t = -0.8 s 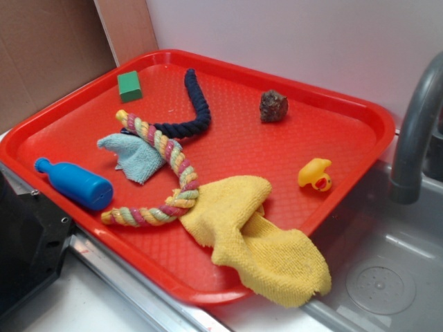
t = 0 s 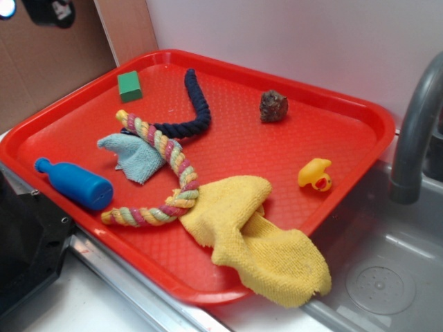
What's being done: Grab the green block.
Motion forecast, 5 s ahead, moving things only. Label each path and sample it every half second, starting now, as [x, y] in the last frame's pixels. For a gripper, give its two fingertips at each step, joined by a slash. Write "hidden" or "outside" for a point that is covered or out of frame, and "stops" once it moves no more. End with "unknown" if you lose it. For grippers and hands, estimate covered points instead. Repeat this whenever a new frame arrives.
robot's right gripper: [5, 17]/[56, 23] [50, 46]/[99, 41] [79, 60]/[125, 47] [77, 60]/[123, 46] [96, 75]/[141, 66] [116, 86]/[158, 79] [116, 94]/[157, 86] [108, 79]/[132, 73] [112, 42]/[124, 38] [99, 53]/[126, 47] [114, 74]/[153, 64]

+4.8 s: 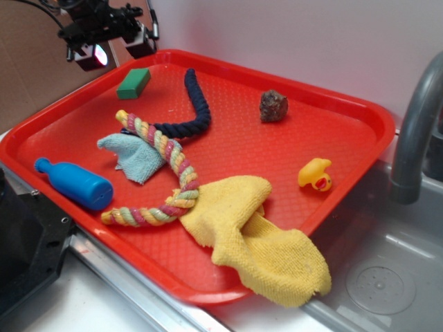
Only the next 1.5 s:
green block: [134, 84] [137, 83] [140, 82] [143, 81]
robot's right gripper: [106, 63]/[144, 53] [118, 84]/[155, 73] [130, 85]/[167, 77] [140, 85]/[169, 80]

